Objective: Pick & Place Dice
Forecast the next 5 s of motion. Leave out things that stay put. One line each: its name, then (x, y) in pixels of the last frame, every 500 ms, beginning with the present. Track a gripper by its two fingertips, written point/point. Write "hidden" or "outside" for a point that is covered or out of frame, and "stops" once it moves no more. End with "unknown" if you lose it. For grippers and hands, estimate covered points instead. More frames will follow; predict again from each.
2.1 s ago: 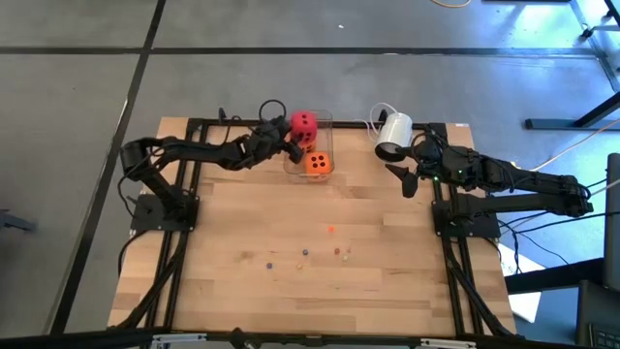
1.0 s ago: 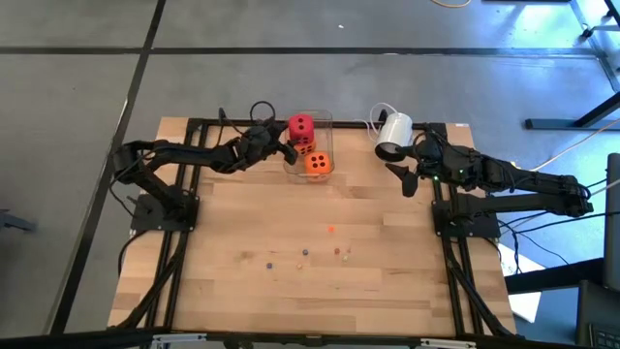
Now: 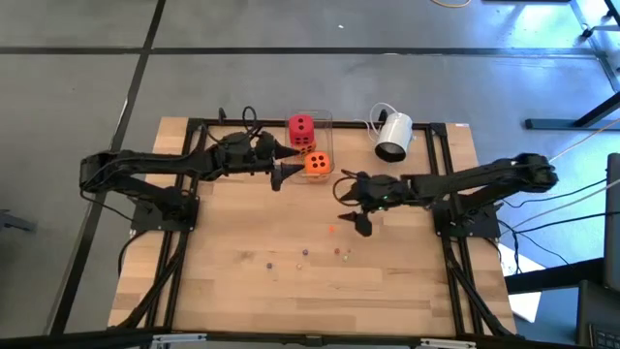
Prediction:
small orange die: (331, 229) (331, 229) (331, 226) (330, 217) (328, 209) (327, 205) hidden hidden hidden hidden hidden
robot's left gripper: (298, 151)/(302, 164) (278, 184)/(280, 195) (267, 187)/(270, 198) (267, 187)/(271, 197) (266, 188)/(271, 197) (260, 206)/(263, 217) (259, 227)/(263, 240) (263, 238)/(266, 253) (261, 243)/(264, 257) (265, 241)/(267, 256) (265, 240)/(267, 256)
robot's right gripper: (338, 217)/(339, 201) (334, 228)/(335, 214) (332, 234)/(332, 220) (332, 234)/(331, 225) (334, 227)/(333, 224) (323, 171)/(324, 167) (320, 149)/(321, 145) (322, 147)/(323, 144) (318, 154)/(319, 150) (319, 160)/(320, 156) (319, 162)/(321, 157)

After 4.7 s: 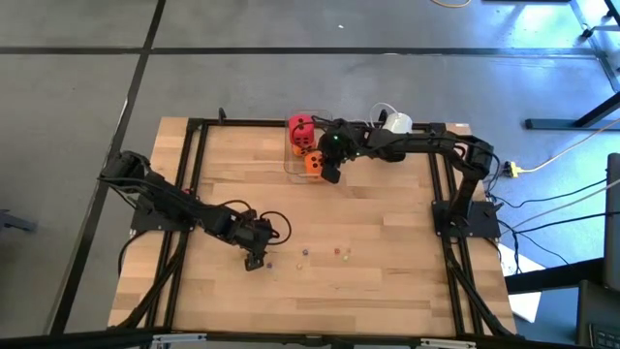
robot's left gripper: (266, 239)/(268, 255) (265, 241)/(267, 256) (268, 247)/(268, 263) (272, 263)/(270, 279) (269, 264)/(268, 275) (271, 269)/(271, 272) (281, 257)/(281, 257) (294, 200)/(294, 201) (295, 157)/(295, 158) (296, 163)/(297, 165) (295, 162)/(297, 165)
robot's right gripper: (319, 161)/(321, 157) (318, 164)/(321, 155) (318, 154)/(323, 142) (318, 153)/(323, 142) (318, 153)/(323, 142) (318, 151)/(324, 140) (338, 145)/(344, 133) (352, 153)/(358, 144) stops

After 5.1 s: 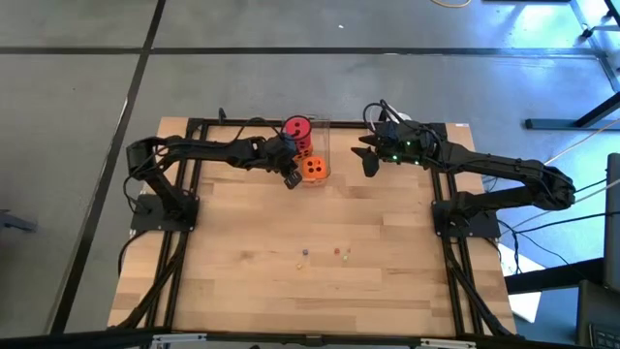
robot's left gripper: (295, 162)/(297, 165) (295, 162)/(297, 165) (295, 162)/(297, 165) (296, 163)/(298, 166) (295, 162)/(299, 167) (295, 162)/(299, 167) (295, 162)/(299, 167) (296, 161)/(299, 166) (297, 146)/(300, 152) (296, 172)/(298, 179) (290, 205)/(292, 212)
robot's right gripper: (351, 148)/(359, 139) (351, 148)/(359, 139) (345, 166)/(349, 154) (344, 211)/(344, 197) (346, 250)/(344, 236) (346, 260)/(343, 246) (345, 267)/(342, 257) (348, 258)/(347, 254) (345, 205)/(346, 201) (327, 157)/(329, 154) (316, 152)/(317, 149)

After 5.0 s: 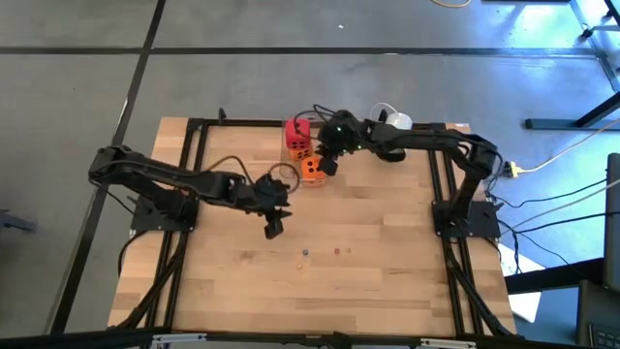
robot's left gripper: (290, 205)/(292, 212) (296, 223)/(298, 230) (296, 235)/(297, 242) (295, 244)/(295, 251) (295, 243)/(294, 253) (295, 243)/(295, 253) (302, 252)/(301, 263) (302, 256)/(300, 268) (302, 262)/(300, 274) (302, 267)/(299, 278) (301, 270)/(301, 273)
robot's right gripper: (316, 152)/(317, 149) (318, 154)/(319, 150) (318, 155)/(320, 151) (318, 155)/(320, 151) (318, 156)/(321, 149) (317, 158)/(321, 148) (321, 145)/(327, 132) stops

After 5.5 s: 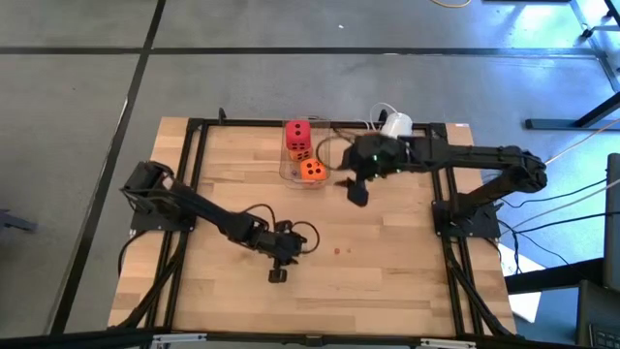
small red die: (337, 251) (337, 251) (337, 251) (337, 251) (337, 251) (337, 251) (337, 251) (336, 240) (333, 224) hidden hidden
robot's left gripper: (298, 261)/(297, 263) (304, 208)/(304, 210) (295, 168)/(296, 169) (298, 170)/(298, 172) (295, 171)/(296, 174) (292, 171)/(294, 174) (293, 172)/(295, 177) (293, 168)/(296, 174) (293, 158)/(296, 165) (294, 199)/(296, 206) (295, 211)/(296, 218)
robot's right gripper: (335, 185)/(337, 170) (338, 230)/(338, 216) (340, 239)/(341, 225) (338, 250)/(339, 236) (339, 259)/(339, 246) (336, 255)/(336, 246) (336, 252)/(337, 249) (336, 248)/(336, 245) (331, 197)/(332, 194) (324, 155)/(326, 153) (318, 159)/(318, 156)

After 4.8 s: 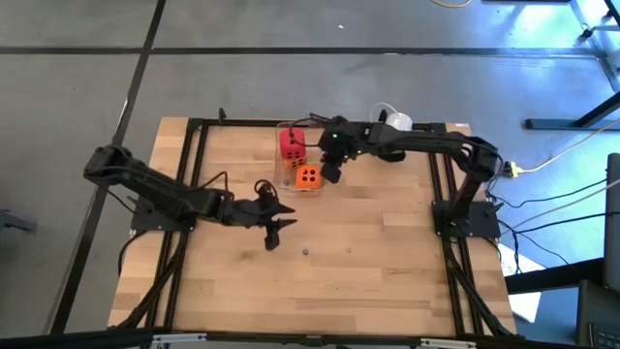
robot's left gripper: (295, 212)/(296, 219) (298, 213)/(300, 221) (301, 215)/(303, 222) (304, 219)/(306, 226) (304, 219)/(307, 228) (305, 230)/(306, 239) (304, 236)/(303, 246) (305, 243)/(305, 253) (305, 249)/(304, 263) stops
robot's right gripper: (322, 161)/(323, 158) (317, 159)/(317, 157) (316, 162)/(317, 158) (316, 161)/(318, 158) (316, 162)/(318, 157) (315, 153)/(318, 147) (321, 158)/(324, 150) (332, 188)/(334, 180) (339, 186)/(342, 178) stops

